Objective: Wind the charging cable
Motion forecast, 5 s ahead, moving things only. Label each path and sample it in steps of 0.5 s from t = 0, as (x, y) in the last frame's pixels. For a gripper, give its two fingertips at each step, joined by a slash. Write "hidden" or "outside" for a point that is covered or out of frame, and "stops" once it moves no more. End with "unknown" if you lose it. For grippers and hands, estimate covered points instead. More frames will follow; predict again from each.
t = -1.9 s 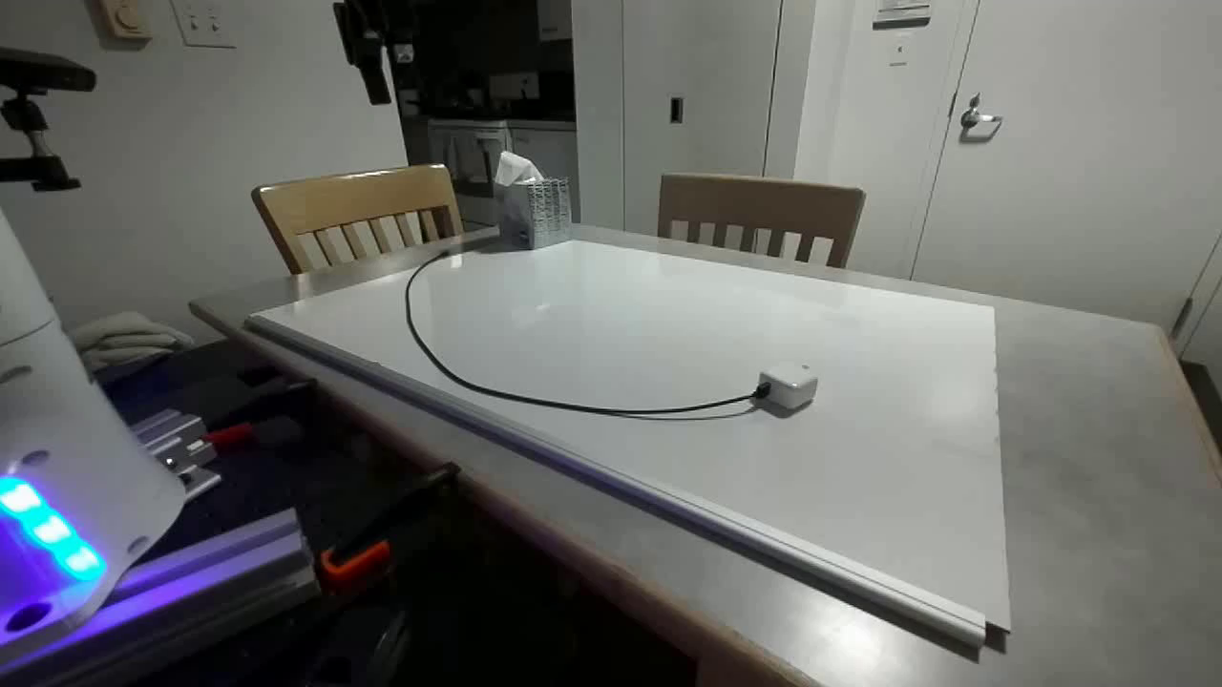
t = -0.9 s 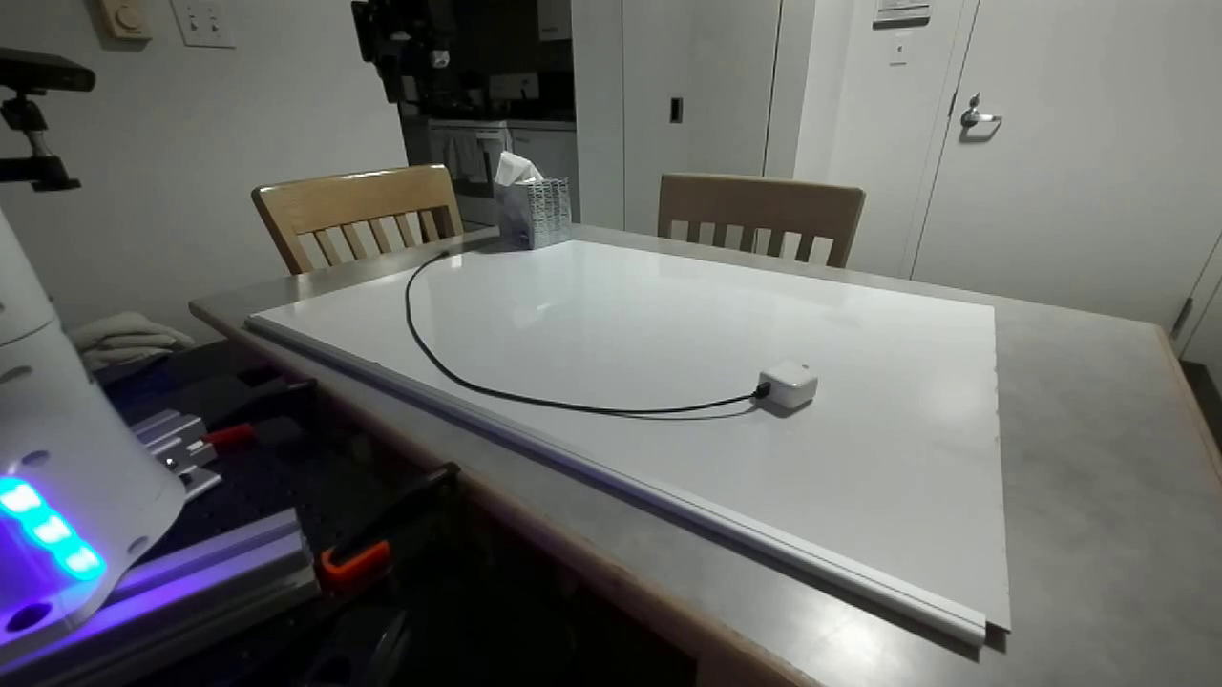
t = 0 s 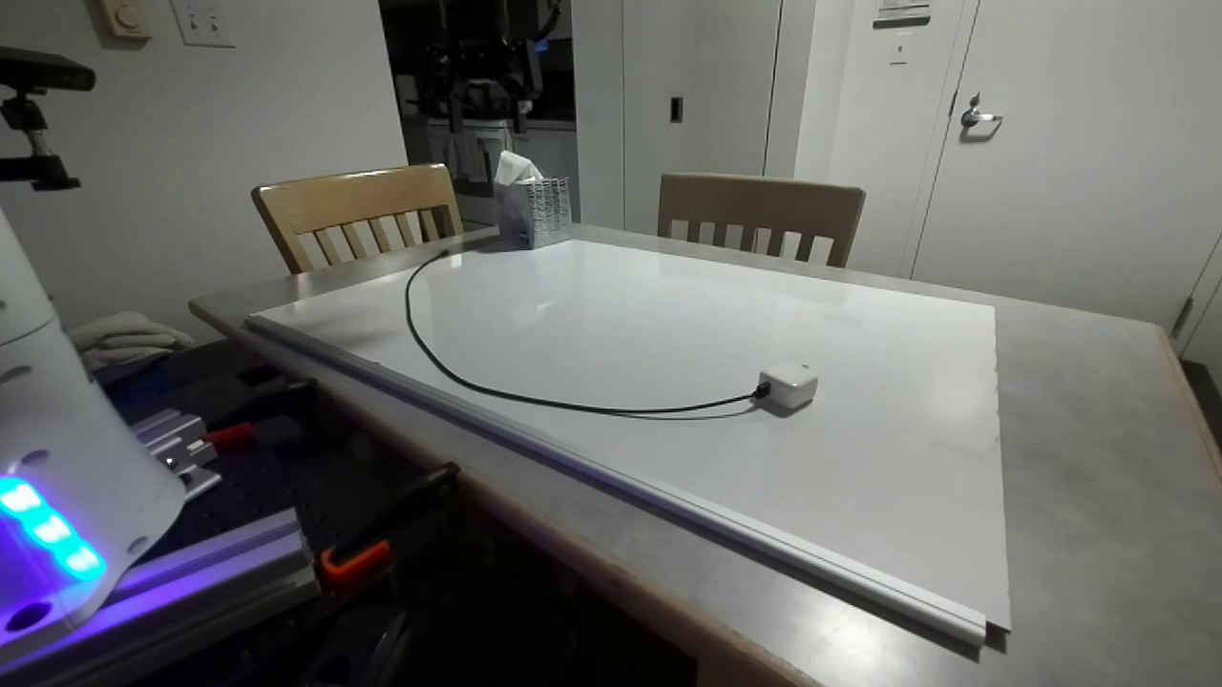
gripper: (523, 133)/(464, 134) (532, 139)/(473, 139) (505, 124)/(446, 117) (500, 128)/(441, 120) (490, 135)/(430, 124) (459, 171)/(401, 158) (462, 186)/(406, 172) (465, 193)/(411, 182) (473, 204)/(421, 195) (465, 196)/(414, 190) (454, 185)/(406, 189)

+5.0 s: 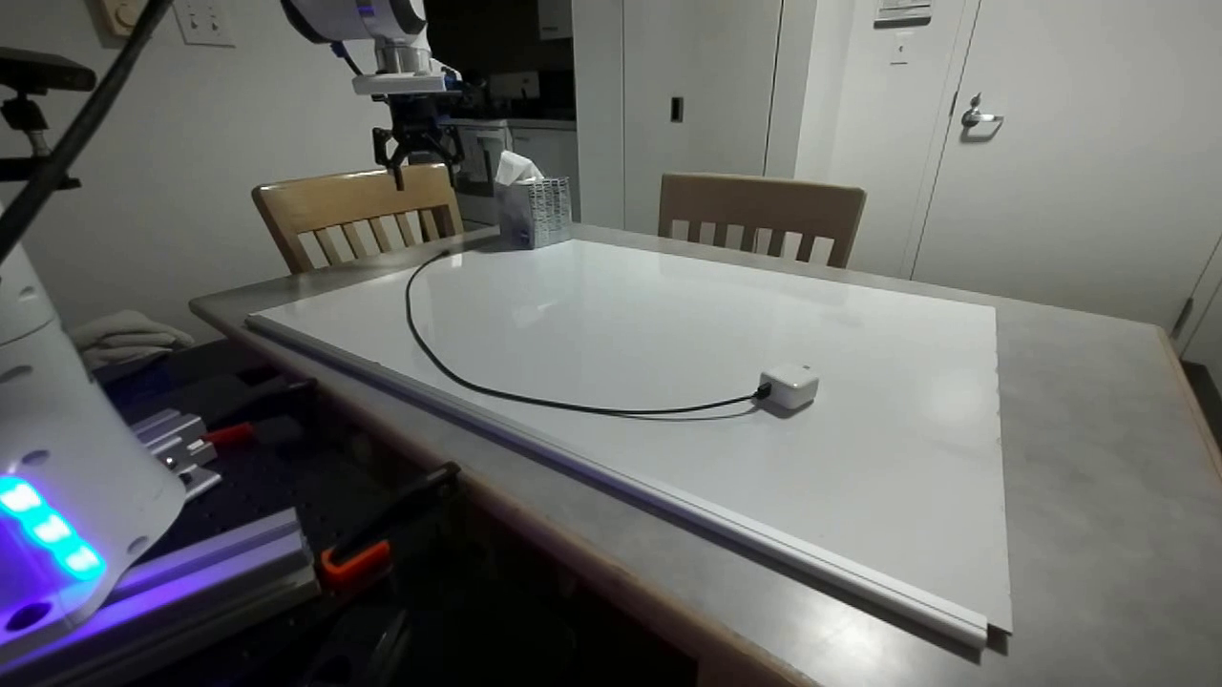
gripper: (454, 185)/(406, 189) (456, 187)/(409, 191) (451, 211)/(404, 213) (441, 232)/(394, 231) (442, 242)/(396, 241) (455, 248)/(409, 249) (461, 243)/(417, 245) (453, 247)/(408, 244) (449, 253)/(403, 248) (446, 255)/(401, 249) (434, 257)/(412, 253)

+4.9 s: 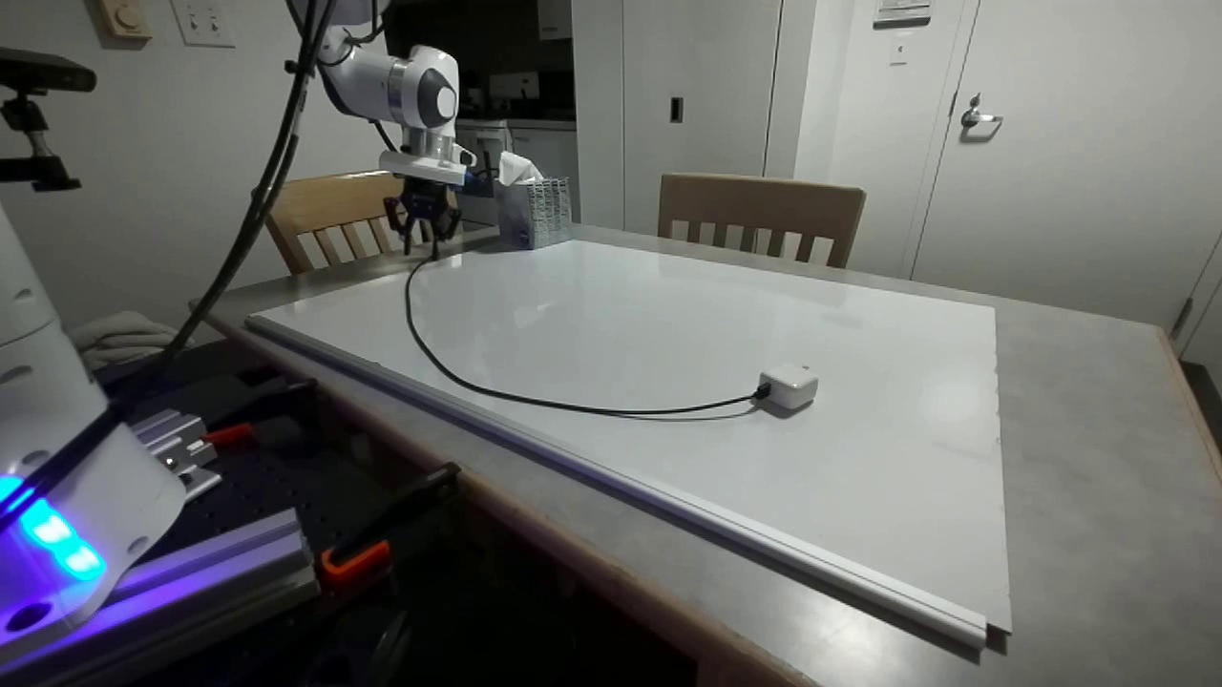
black charging cable: (496, 391) (495, 393) (488, 395) (482, 397) (481, 396) (478, 395) (474, 394) stops
gripper: (436, 256)/(411, 253) (422, 258)/(420, 258) (418, 258)/(416, 258) (415, 252)/(413, 252) (414, 250)/(413, 250) (414, 250)/(412, 250) (416, 255)/(415, 255) (419, 260)/(419, 260) (434, 269)/(434, 269) (459, 269)/(459, 269) (457, 269)/(457, 269)

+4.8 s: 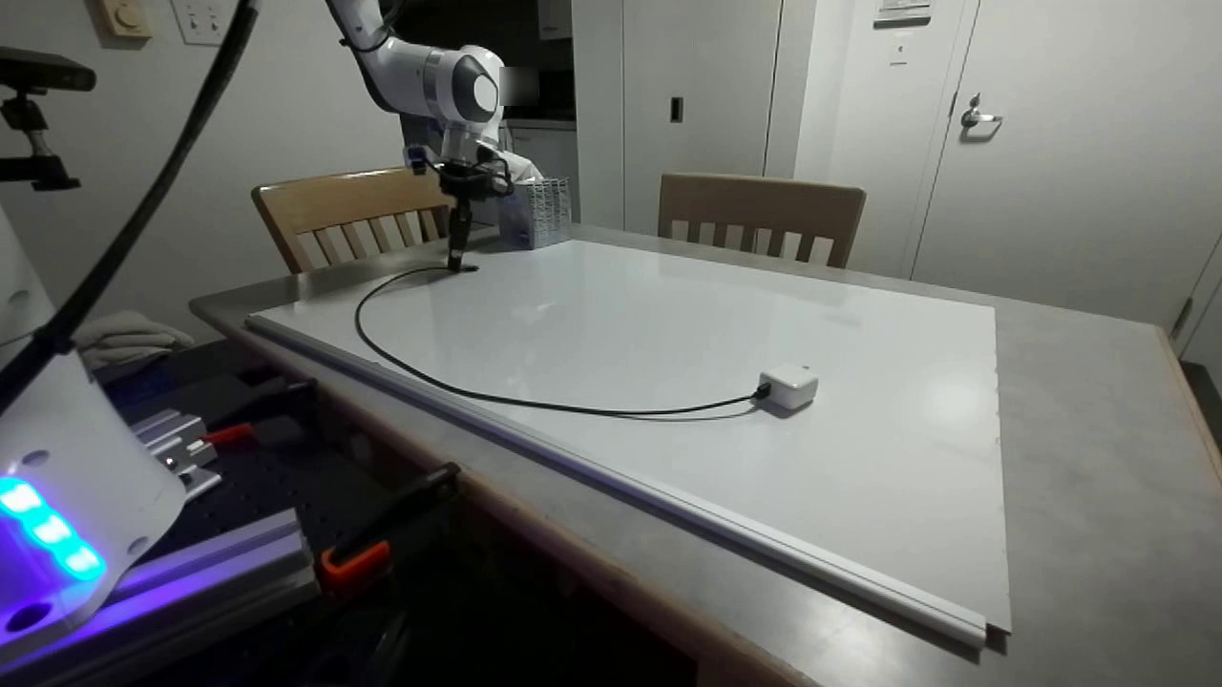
gripper: (457, 269)/(456, 269) (461, 269)/(461, 269) (462, 254)/(462, 254) (469, 252)/(470, 252) (489, 262)/(490, 262) (564, 277)/(565, 277) (570, 282)/(571, 282) (574, 286)/(575, 287) (589, 299)/(591, 299) (588, 300)/(590, 300) (603, 312)/(605, 312)

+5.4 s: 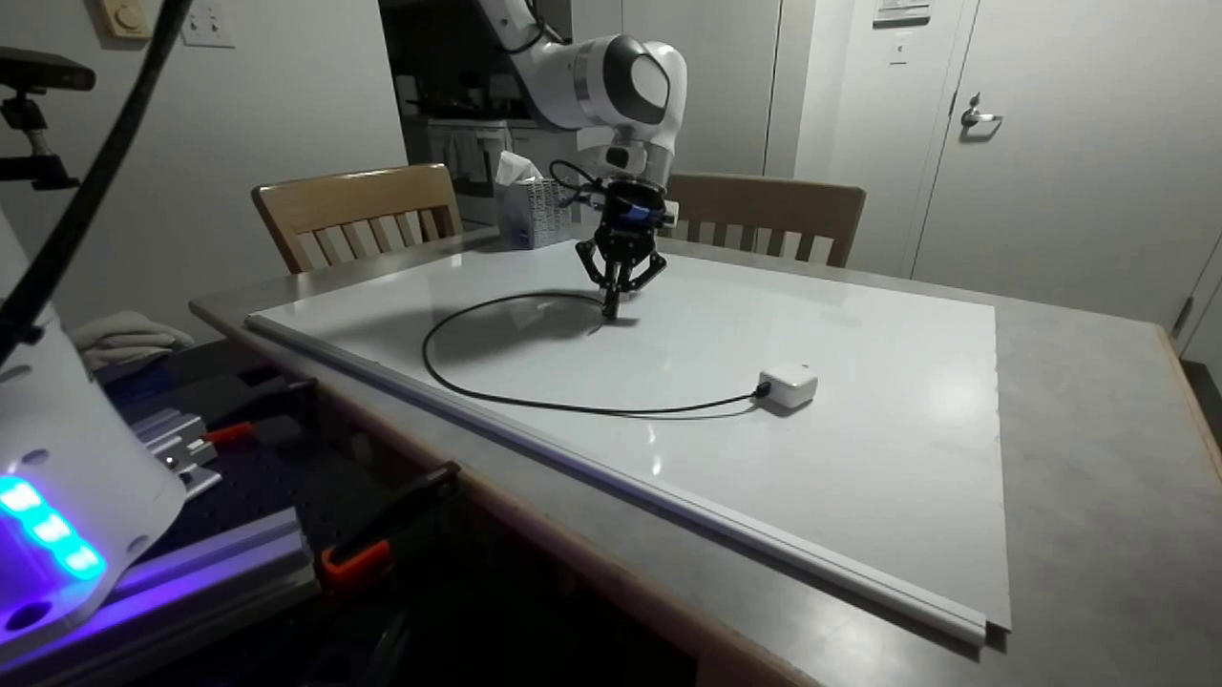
gripper: (611, 316)/(613, 317) (626, 327)/(628, 328) (624, 327)/(627, 328) (611, 326)/(629, 332) (600, 321)/(649, 337) (592, 301)/(655, 319) (597, 300)/(659, 317) (653, 289)/(711, 301) (650, 285)/(707, 296) (772, 376)/(853, 397) (803, 387)/(892, 410)

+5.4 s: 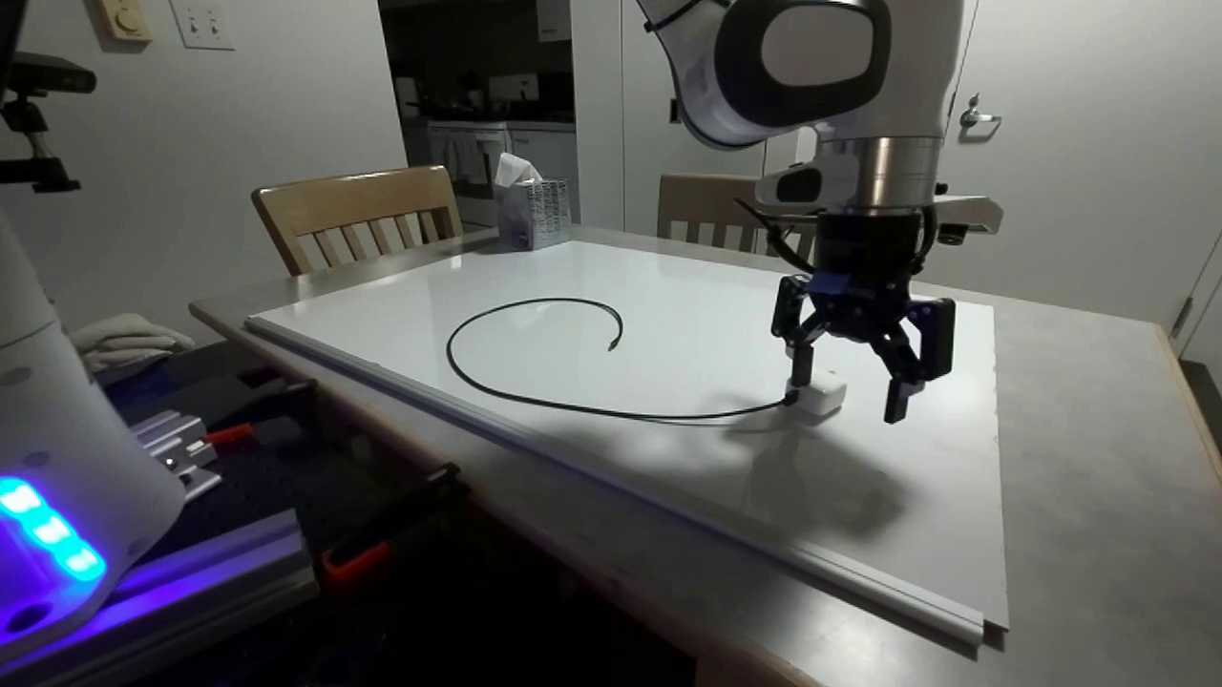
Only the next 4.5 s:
gripper: (805, 384)/(893, 414) (796, 374)/(879, 407) (780, 339)/(859, 363) (773, 322)/(850, 343) (770, 329)/(847, 353) (764, 345)/(840, 372) (768, 355)/(849, 379) (774, 363)/(855, 388) (783, 376)/(847, 394) (792, 382)/(835, 394)

